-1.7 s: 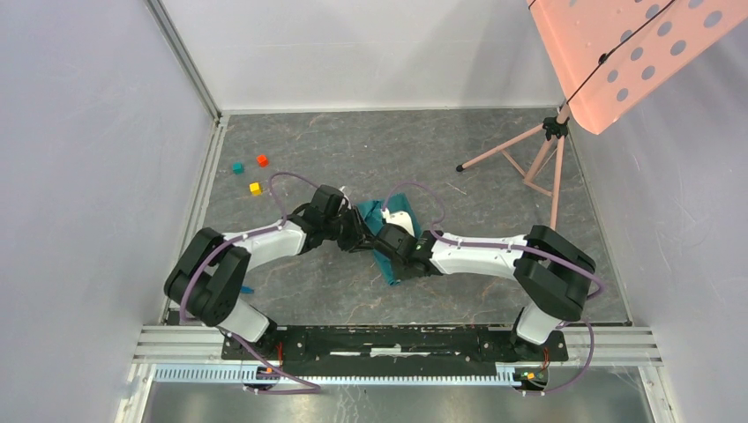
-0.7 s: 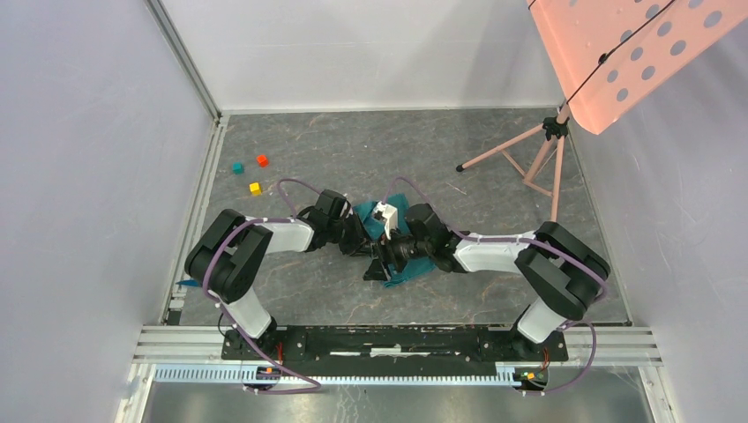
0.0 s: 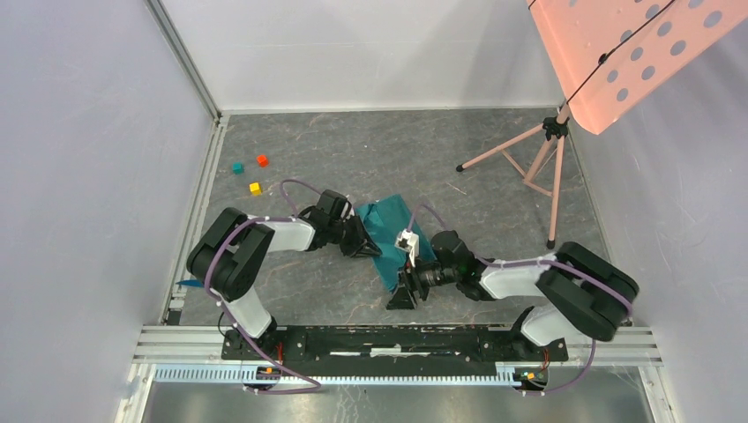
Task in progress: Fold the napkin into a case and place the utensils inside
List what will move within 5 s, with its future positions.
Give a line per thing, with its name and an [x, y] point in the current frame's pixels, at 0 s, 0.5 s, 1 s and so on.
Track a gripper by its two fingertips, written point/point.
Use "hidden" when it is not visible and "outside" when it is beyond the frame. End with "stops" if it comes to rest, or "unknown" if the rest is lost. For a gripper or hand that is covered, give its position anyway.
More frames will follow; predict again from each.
robot's left gripper: [378, 252]/[379, 252] [370, 219]/[377, 215] [367, 214]/[370, 212] [370, 212]/[372, 211] [362, 204]/[380, 194] [378, 263]/[402, 261] [401, 288]/[423, 292] [406, 282]/[423, 286] [407, 282]/[415, 283] [402, 281]/[402, 281] [401, 280]/[401, 280]
robot's right gripper: [386, 306]/[392, 293] [392, 260]/[402, 251] [395, 265]/[401, 260] [390, 279]/[395, 275] [415, 249]/[430, 244] [409, 280]/[417, 277] [454, 250]/[481, 253] [458, 254]/[486, 257] [457, 255]/[485, 256] [441, 256]/[464, 254] [413, 256]/[430, 260]

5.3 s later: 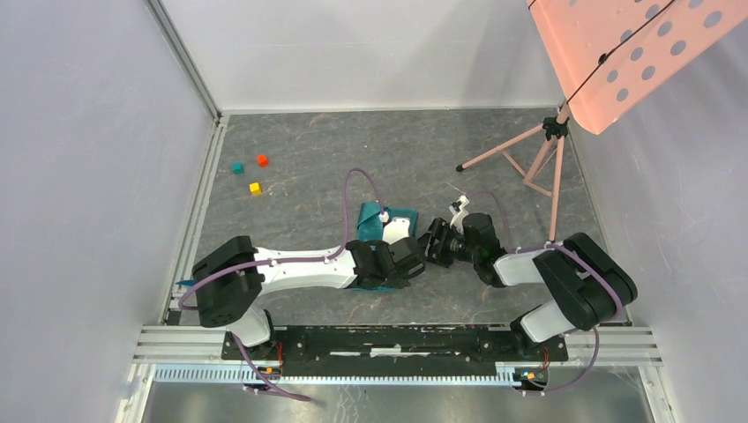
robot's left gripper: [403, 277]/[403, 277] [405, 277]/[405, 277] [395, 271]/[413, 272] [379, 228]/[380, 228] [383, 229]/[383, 229] [382, 228]/[382, 228] [386, 226]/[386, 226] [375, 228]/[379, 225] [369, 238]/[375, 234] stops
robot's right gripper: [406, 249]/[417, 255] [407, 245]/[411, 247] [407, 239]/[407, 239] [408, 235]/[408, 235] [399, 223]/[399, 223] [378, 225]/[378, 225] [379, 240]/[379, 240] [383, 230]/[383, 230] [380, 231]/[380, 231] [380, 231]/[380, 231] [373, 230]/[373, 230]

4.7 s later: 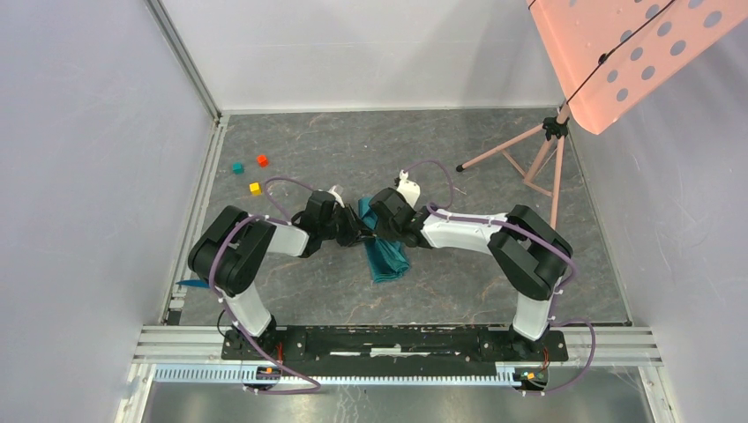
teal cloth napkin: [383, 238] [375, 238] [368, 239] [370, 240] [378, 240] [376, 243] [373, 250] stops
robot's left gripper: [374, 236]/[376, 235] [372, 236]/[374, 236] [350, 253]/[365, 247] [334, 253]/[351, 245] [333, 248]/[350, 238] [336, 244]/[355, 234] [338, 232]/[363, 226] [377, 277]/[399, 282] [388, 287]/[402, 291] [392, 289]/[392, 289] [392, 280]/[392, 280]
robot's right gripper: [377, 231]/[377, 231] [371, 229]/[371, 229] [366, 235]/[366, 235] [366, 239]/[368, 239] [390, 222]/[410, 218] [398, 231]/[405, 230] [401, 247]/[419, 246] [430, 231]/[453, 233] [430, 240]/[452, 241] [422, 240]/[442, 242] [402, 240]/[416, 251]

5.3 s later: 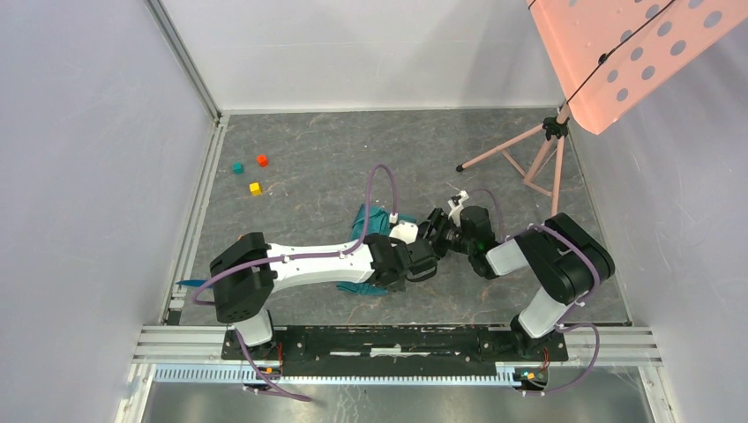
teal cloth napkin: [376, 249] [376, 249] [378, 251] [383, 252] [389, 245] [391, 240] stops
robot's left gripper: [389, 282]/[389, 282] [391, 282]/[391, 282] [396, 282]/[396, 282] [397, 284]/[413, 287] [355, 231]/[366, 226] [362, 228]/[370, 223] [372, 222]/[373, 221] [375, 221]/[376, 221] [375, 222]/[375, 221] [365, 230]/[371, 226] [351, 231]/[360, 225]
robot's right gripper: [401, 237]/[409, 246] [403, 237]/[408, 241] [404, 235]/[406, 237] [406, 232]/[406, 232] [410, 221]/[410, 221] [405, 208]/[405, 208] [390, 208]/[390, 208] [378, 214]/[378, 214] [376, 213]/[376, 213] [375, 216]/[375, 216] [365, 220]/[380, 213]

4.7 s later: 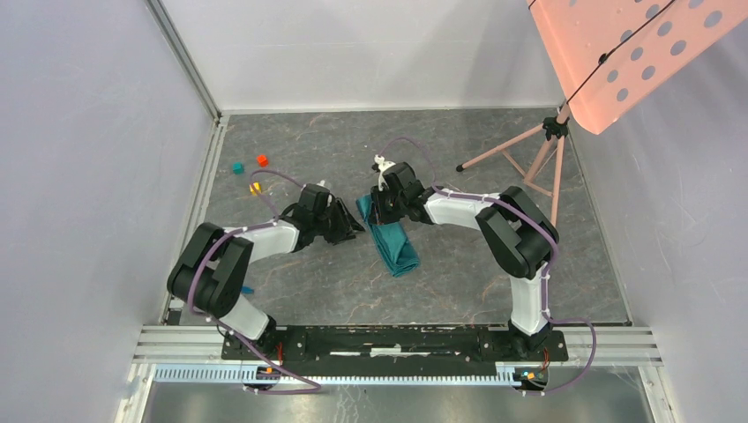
robot's left gripper: [356, 235]/[364, 229] [349, 234]/[357, 229] [343, 242]/[352, 237] [342, 244]/[351, 238] [340, 245]/[351, 239] [340, 229]/[353, 222] [336, 231]/[349, 224] [333, 231]/[346, 224] [331, 233]/[344, 226] [336, 228]/[352, 219] [355, 212]/[363, 211]
robot's right gripper: [370, 221]/[374, 220] [369, 207]/[386, 198] [371, 210]/[384, 204] [368, 205]/[378, 201] [372, 205]/[373, 204] [371, 206]/[371, 206] [362, 210]/[372, 205] [362, 209]/[370, 205] [363, 209]/[367, 206] [365, 203]/[365, 203] [373, 204]/[373, 204]

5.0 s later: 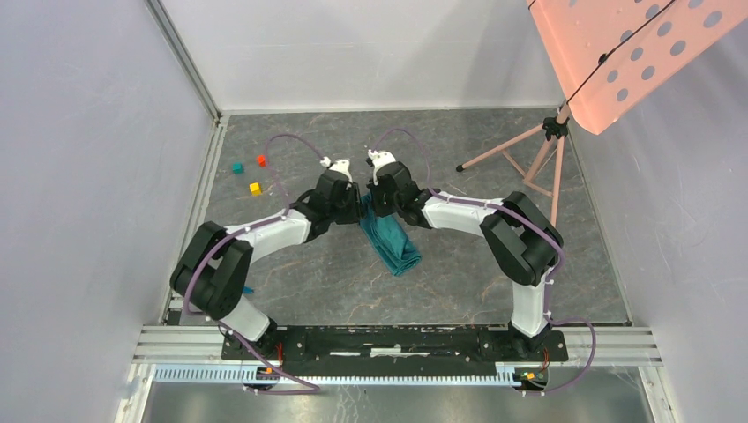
robot's right gripper: [373, 204]/[373, 204] [374, 204]/[374, 204] [375, 205]/[375, 205] [374, 204]/[374, 204] [373, 208]/[373, 208] [368, 216]/[368, 216] [367, 215]/[367, 215] [365, 218]/[366, 217] [364, 216]/[367, 213] [355, 217]/[355, 217] [360, 220]/[368, 216]

